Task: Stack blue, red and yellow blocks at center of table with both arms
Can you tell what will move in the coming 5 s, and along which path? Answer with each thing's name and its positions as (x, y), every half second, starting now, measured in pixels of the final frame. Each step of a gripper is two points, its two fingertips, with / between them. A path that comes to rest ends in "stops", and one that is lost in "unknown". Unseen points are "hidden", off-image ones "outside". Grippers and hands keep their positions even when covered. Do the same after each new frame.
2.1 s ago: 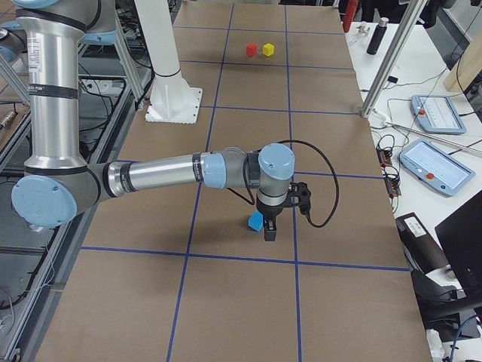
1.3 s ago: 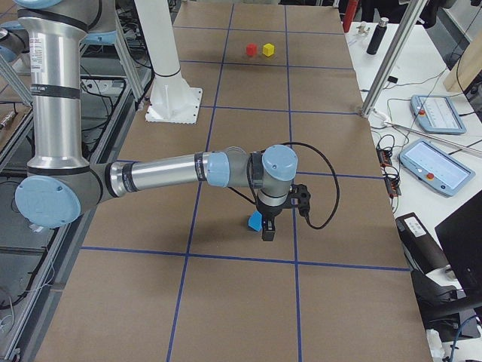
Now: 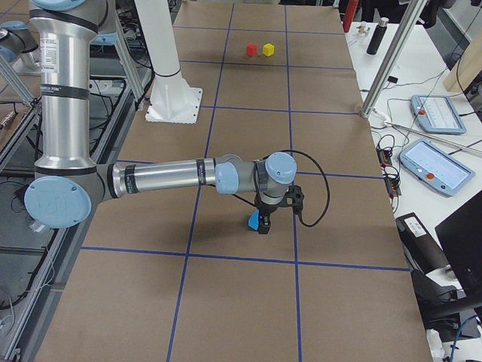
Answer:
blue block: (256, 222) (256, 222) (256, 222) (257, 222) (261, 190) (267, 150) (273, 110) stops
robot's right gripper: (260, 207)/(260, 230) (266, 209)/(261, 230) (264, 209)/(257, 227) (261, 212)/(255, 228) (265, 203)/(261, 214) (279, 140)/(276, 149) (275, 104)/(274, 112) stops

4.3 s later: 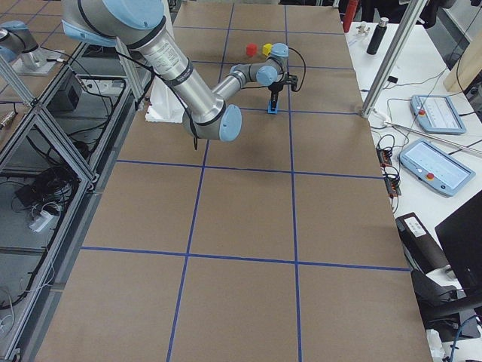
robot's left gripper: outside outside outside outside (261, 14)/(259, 18) (257, 31)/(252, 38) (253, 43)/(246, 49) (253, 44)/(247, 50) (253, 45)/(247, 51) (252, 46)/(247, 52) (249, 51)/(246, 54)
robot's right gripper: (273, 104)/(273, 111) (273, 104)/(272, 111) (273, 100)/(273, 110) (276, 94)/(276, 106) (275, 102)/(273, 116) (271, 125)/(270, 140) (268, 138)/(268, 154) stops

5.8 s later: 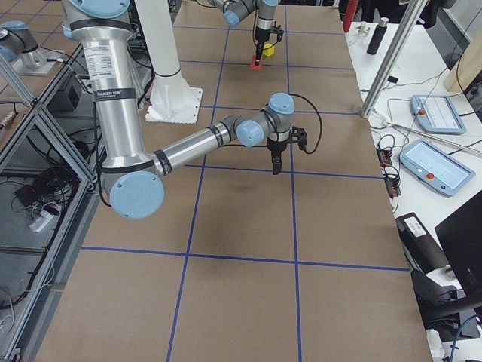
red block: (256, 63) (266, 82) (272, 94) (273, 96) stops
robot's left gripper: (256, 61)/(255, 66) (267, 82)/(267, 88) (273, 93)/(273, 99) stops
robot's right gripper: (273, 156)/(275, 173) (273, 183)/(276, 202) (271, 187)/(275, 208) stops

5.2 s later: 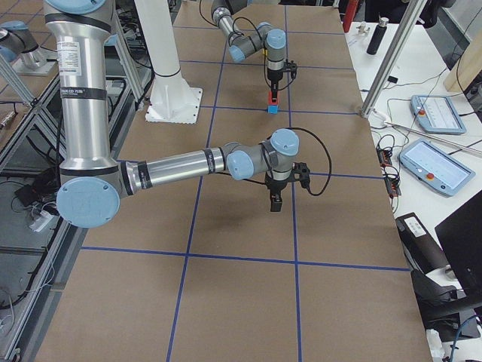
robot's left gripper: (273, 96)/(273, 102) (272, 96)/(272, 103) (272, 97)/(272, 103) (272, 97)/(272, 103) (272, 97)/(272, 103) (273, 96)/(272, 103) (273, 92)/(272, 103) (270, 75)/(268, 85) (266, 53)/(262, 63) (270, 42)/(263, 49) (270, 43)/(262, 49)

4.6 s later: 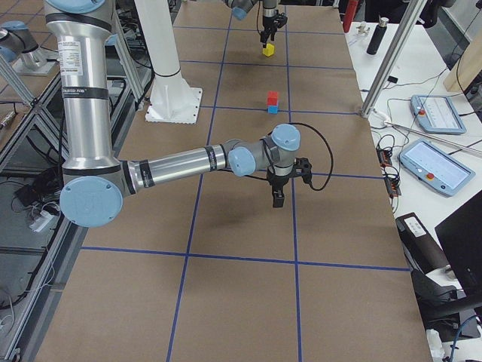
yellow block: (268, 50) (268, 50) (268, 50) (268, 50) (270, 52) (275, 56) (272, 74) (272, 80) (272, 84) stops
robot's left gripper: (270, 42)/(263, 48) (270, 44)/(262, 49) (270, 44)/(262, 50) (271, 46)/(263, 51) (270, 49)/(266, 52) (278, 52)/(275, 57) (274, 71)/(273, 77) (275, 83)/(274, 89) stops

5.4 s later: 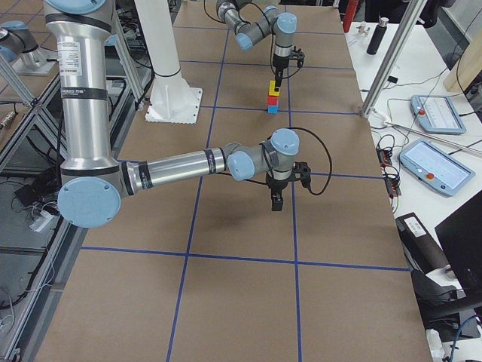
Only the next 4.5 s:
robot's left gripper: (276, 85)/(275, 91) (276, 85)/(276, 91) (276, 86)/(276, 92) (276, 86)/(276, 92) (275, 86)/(275, 93) (275, 80)/(275, 91) (267, 53)/(264, 62) (270, 25)/(264, 32) (274, 9)/(269, 14) (275, 3)/(271, 8)
robot's right gripper: (271, 189)/(274, 209) (271, 189)/(274, 209) (271, 189)/(274, 209) (272, 188)/(275, 209) (272, 188)/(276, 209) (273, 189)/(276, 210) (273, 190)/(276, 210) (276, 190)/(279, 210) (287, 188)/(291, 210) (291, 192)/(296, 215)

